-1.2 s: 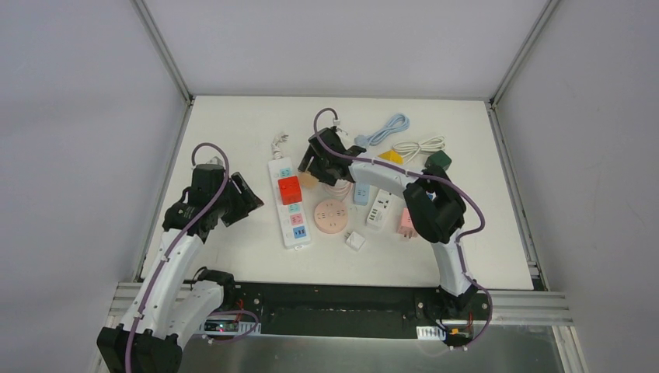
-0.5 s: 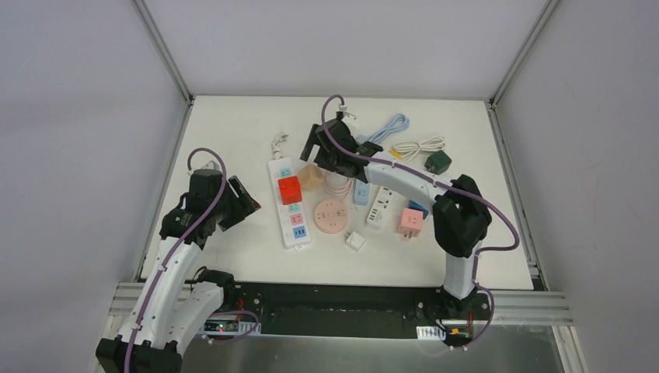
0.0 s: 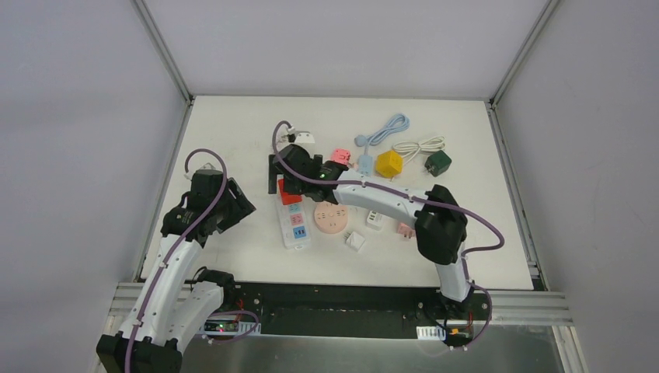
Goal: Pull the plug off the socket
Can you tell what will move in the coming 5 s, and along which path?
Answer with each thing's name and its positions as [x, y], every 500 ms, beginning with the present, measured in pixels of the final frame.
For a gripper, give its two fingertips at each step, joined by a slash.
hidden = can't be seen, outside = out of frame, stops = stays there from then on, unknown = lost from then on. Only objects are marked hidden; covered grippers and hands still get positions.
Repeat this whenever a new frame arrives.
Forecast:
red cube plug: [289, 190] [289, 190] [288, 191] [291, 195] [291, 198] [291, 198] [292, 197] [292, 198] [281, 195] [281, 192] [277, 207]
robot's left gripper: [236, 218]/[252, 207] [237, 221]/[254, 210] [243, 225]/[259, 213] [266, 196]/[279, 185] [268, 200]/[277, 192] [269, 199]/[275, 194] [271, 199]/[278, 194] [273, 200]/[280, 194] [273, 200]/[280, 195] [272, 200]/[282, 193] [259, 180]/[280, 167]
robot's right gripper: [273, 183]/[304, 182] [273, 186]/[299, 185] [280, 188]/[297, 187] [283, 195]/[300, 193] [279, 199]/[302, 196] [282, 201]/[301, 197] [282, 201]/[301, 198] [282, 203]/[301, 198] [273, 196]/[291, 193] [271, 195]/[290, 192] [272, 209]/[291, 204]

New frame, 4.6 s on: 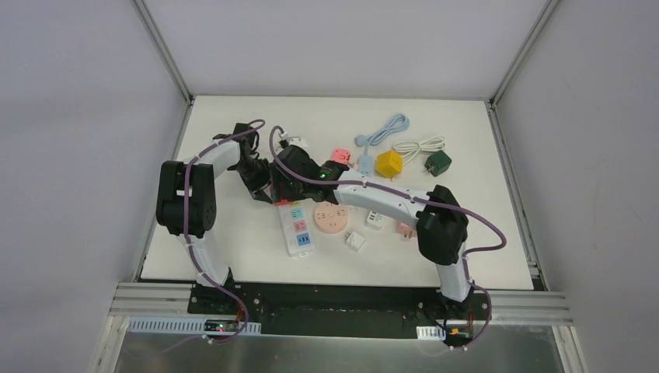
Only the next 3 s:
red cube plug: [283, 192] [275, 209] [265, 230] [263, 214] [261, 210] stops
robot's left gripper: [272, 201]/[282, 193] [256, 176]/[277, 163] [218, 175]/[244, 156] [215, 176]/[242, 157] [217, 172]/[245, 155] [200, 189]/[231, 174] [172, 214]/[206, 195]
robot's right gripper: [273, 195]/[293, 193] [269, 213]/[287, 208] [257, 235]/[276, 227] [250, 224]/[278, 214] [318, 167]/[352, 169] [437, 136]/[472, 151] [546, 132]/[577, 164]

